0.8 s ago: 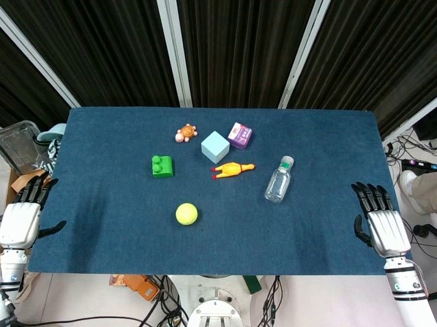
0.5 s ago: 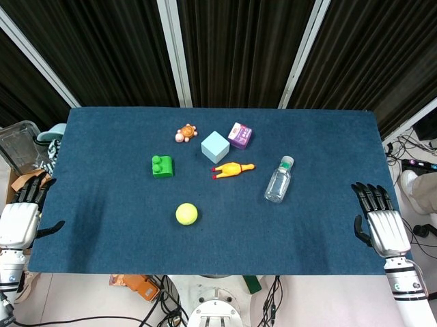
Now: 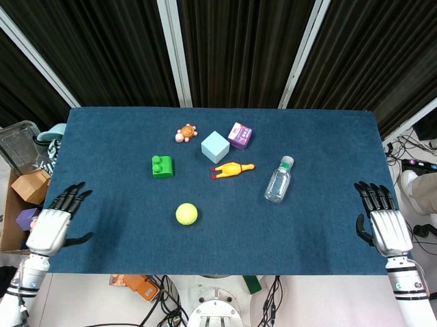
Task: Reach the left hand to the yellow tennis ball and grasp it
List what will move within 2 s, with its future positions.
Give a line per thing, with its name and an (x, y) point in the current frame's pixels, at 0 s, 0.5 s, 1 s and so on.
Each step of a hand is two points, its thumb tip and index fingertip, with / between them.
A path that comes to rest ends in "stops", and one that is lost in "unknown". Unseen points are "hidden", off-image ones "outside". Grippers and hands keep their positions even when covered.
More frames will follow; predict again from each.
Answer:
left robot hand: (92, 234)/(92, 191) (151, 243)/(165, 203) (178, 239)/(196, 202) (184, 231)/(200, 202) (181, 221)/(194, 197)

